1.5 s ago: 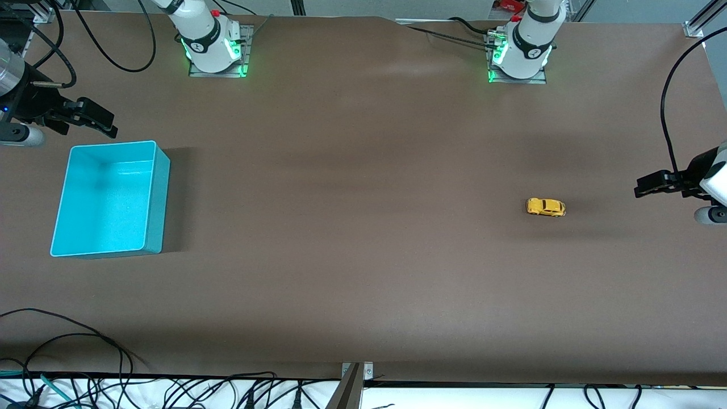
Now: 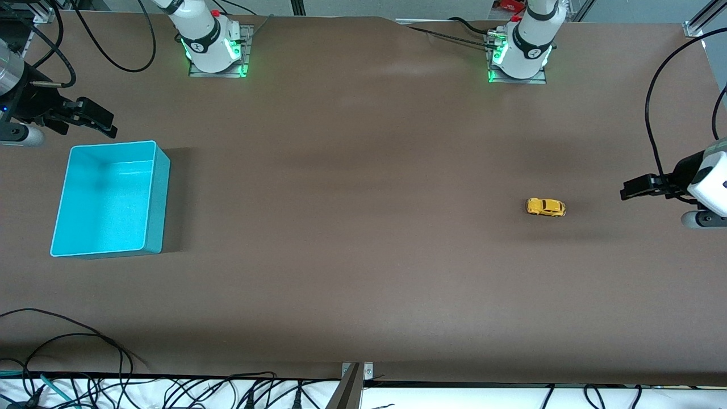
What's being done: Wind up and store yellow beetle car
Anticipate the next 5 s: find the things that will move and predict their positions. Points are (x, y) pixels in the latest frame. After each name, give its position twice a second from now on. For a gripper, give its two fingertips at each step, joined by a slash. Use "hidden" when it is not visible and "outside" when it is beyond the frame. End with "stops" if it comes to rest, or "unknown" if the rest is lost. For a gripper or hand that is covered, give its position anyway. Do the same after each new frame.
robot's left gripper: (623, 195)/(663, 194) (627, 195)/(667, 194) (624, 195)/(665, 194) (620, 197)/(660, 195) (609, 203)/(646, 195) (590, 220)/(615, 195) (570, 239)/(575, 207) (557, 233)/(559, 203) (552, 227)/(552, 198) (549, 223)/(549, 195) (547, 215)/(547, 203)

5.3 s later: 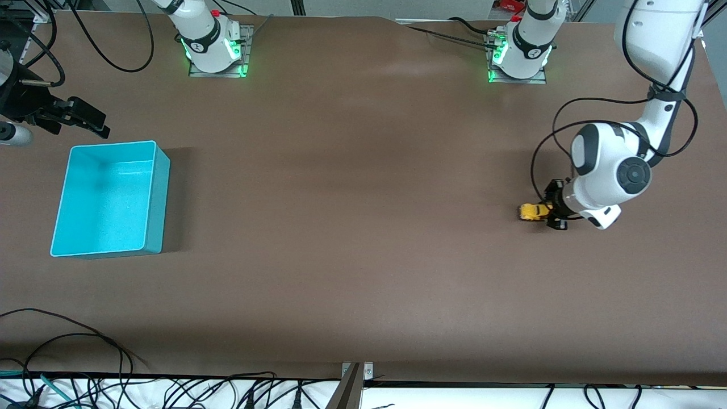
yellow beetle toy car: (537, 212) (496, 213) (493, 218) (515, 221) (532, 222) (546, 223) (558, 224) (559, 224) (521, 221) (406, 213) (292, 206)
robot's left gripper: (540, 218)/(539, 206) (494, 217)/(493, 204) (492, 224)/(491, 211) (517, 227)/(515, 214) (536, 229)/(534, 216) (554, 230)/(553, 217) (560, 231)/(559, 218) (560, 231)/(559, 218) (565, 237)/(563, 217) (570, 245)/(566, 216) (573, 247)/(569, 217)
robot's right gripper: (61, 130)/(105, 134) (60, 130)/(105, 134) (58, 130)/(102, 134) (57, 130)/(102, 134) (57, 130)/(102, 134) (56, 130)/(100, 134) (37, 128)/(82, 134) (52, 128)/(97, 132) (63, 131)/(107, 134) stops

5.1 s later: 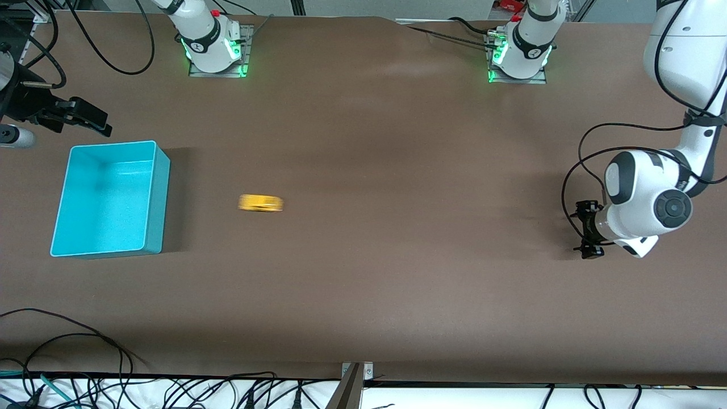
yellow beetle toy car: (260, 203) (238, 200) (215, 196) (201, 194) (201, 194) (201, 194) (201, 194) (201, 194) (201, 191) (170, 192) (138, 194)
robot's left gripper: (574, 249)/(571, 218) (597, 254)/(602, 220) (618, 246)/(632, 215) (620, 225)/(646, 202) (619, 219)/(655, 203) (621, 213)/(659, 198) (618, 213)/(657, 201) (619, 212)/(657, 201) (617, 212)/(656, 201) stops
robot's right gripper: (64, 129)/(108, 132) (70, 128)/(113, 130) (92, 135)/(135, 135) (140, 157)/(172, 175) (166, 174)/(189, 198) (181, 175)/(195, 202) (185, 174)/(191, 202) (194, 180)/(197, 207) (199, 186)/(201, 199) (189, 186)/(191, 201) (125, 186)/(124, 202)

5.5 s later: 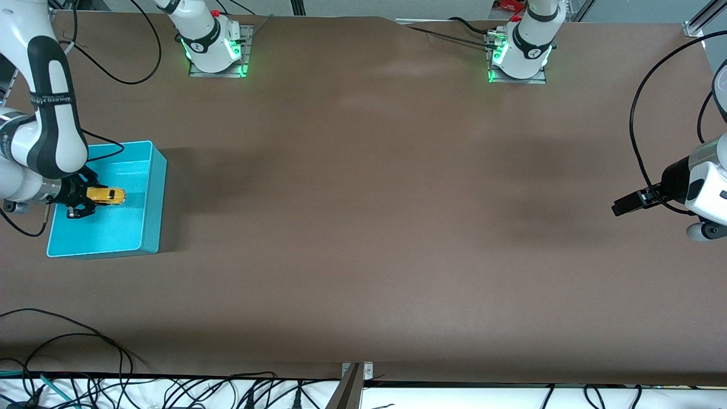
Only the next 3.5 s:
yellow beetle toy car: (104, 195) (118, 190) stops
robot's right gripper: (106, 189)/(104, 204) (121, 183)/(119, 196) (117, 175)/(114, 200) (89, 160)/(90, 193) (63, 150)/(79, 184) (37, 145)/(65, 171) (48, 149)/(84, 164) (49, 133)/(92, 137)

